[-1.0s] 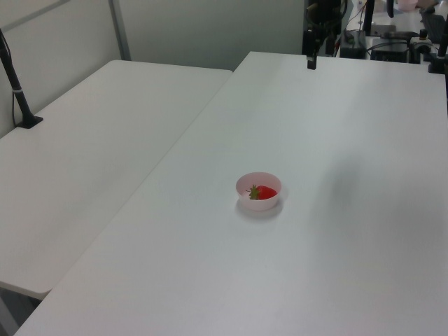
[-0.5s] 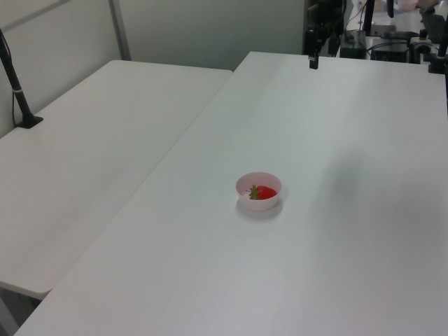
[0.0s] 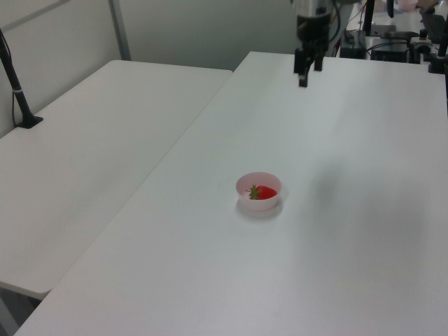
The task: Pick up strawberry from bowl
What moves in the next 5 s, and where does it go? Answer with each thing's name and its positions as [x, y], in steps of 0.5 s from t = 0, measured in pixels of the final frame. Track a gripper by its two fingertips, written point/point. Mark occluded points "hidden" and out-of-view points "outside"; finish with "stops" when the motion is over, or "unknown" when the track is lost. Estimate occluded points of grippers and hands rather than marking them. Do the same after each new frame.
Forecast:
red strawberry: [262, 193] [262, 193] [262, 193] [262, 193] [262, 193] [262, 193] [264, 183] [271, 156] [283, 141] [291, 139] [292, 141]
gripper: [319, 71]/[305, 85] [286, 106]/[274, 122] [266, 152]/[257, 169] [261, 170]/[255, 185] [263, 177]/[257, 193] [264, 188]/[260, 202] [260, 182]/[257, 192] [270, 153]/[267, 162] [285, 133]/[282, 142] [292, 136]/[288, 144] [290, 104]/[282, 121]

